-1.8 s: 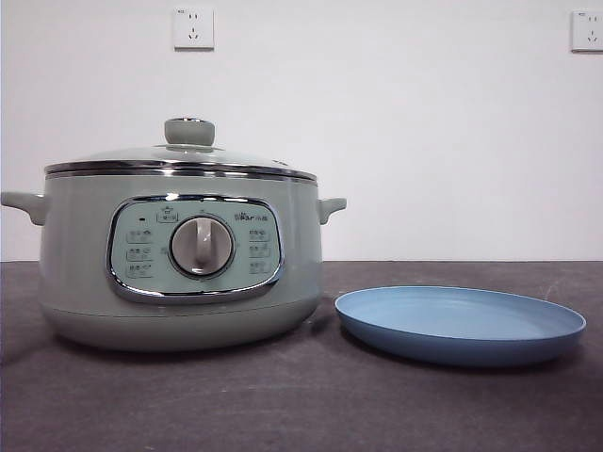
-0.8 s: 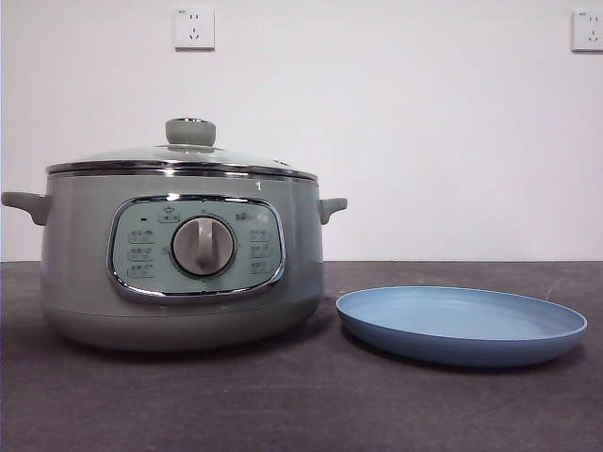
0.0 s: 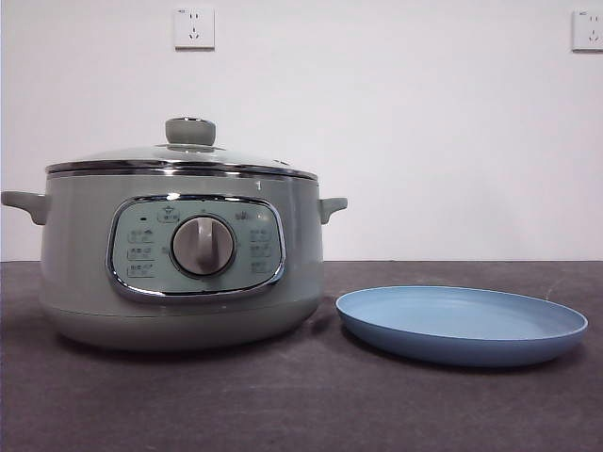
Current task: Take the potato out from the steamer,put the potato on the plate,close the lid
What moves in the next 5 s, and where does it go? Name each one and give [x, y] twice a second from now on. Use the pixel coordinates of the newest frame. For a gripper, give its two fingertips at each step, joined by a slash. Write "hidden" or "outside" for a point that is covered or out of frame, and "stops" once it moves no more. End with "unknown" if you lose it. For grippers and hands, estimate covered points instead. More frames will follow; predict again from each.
glass lid with knob: [183, 156] [183, 156] [183, 156] [183, 156] [183, 156] [181, 96] [122, 15] [32, 14] [10, 14] [28, 10] [49, 5]
left gripper: outside [69, 12]/[115, 0] [127, 52]/[181, 19] [166, 116]/[227, 93] [171, 137]/[223, 129] [171, 143]/[216, 142] outside outside outside outside outside
right gripper: outside outside outside outside outside outside outside [171, 63]/[254, 104] [166, 161]/[244, 186] [174, 162]/[242, 172] [189, 69]/[249, 74]

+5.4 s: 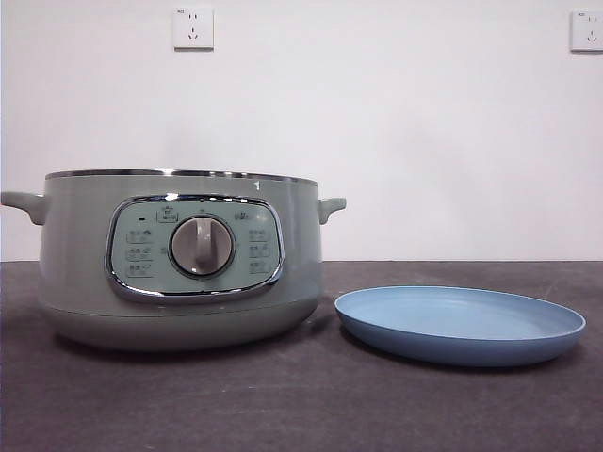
glass lid with knob: hidden hidden hidden hidden hidden hidden hidden [175, 52] [189, 150] [186, 157] [186, 157]
brown potato: hidden hidden [496, 194] [483, 300] [490, 302] [497, 303] [498, 304] [493, 304] stops
left gripper: outside outside outside outside outside outside outside [166, 35]/[210, 33] [178, 135]/[220, 134] [175, 144]/[220, 143] [159, 57]/[213, 36]
right gripper: outside outside [466, 186]/[527, 176] [453, 292]/[512, 283] [446, 296]/[524, 291] [441, 209]/[530, 219] outside outside outside outside outside

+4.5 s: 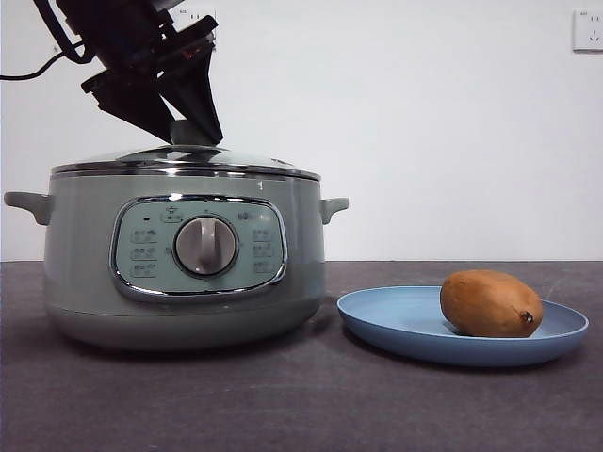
left gripper: [175, 144]/[220, 143] [158, 51]/[212, 29] outside outside outside outside outside outside outside outside outside

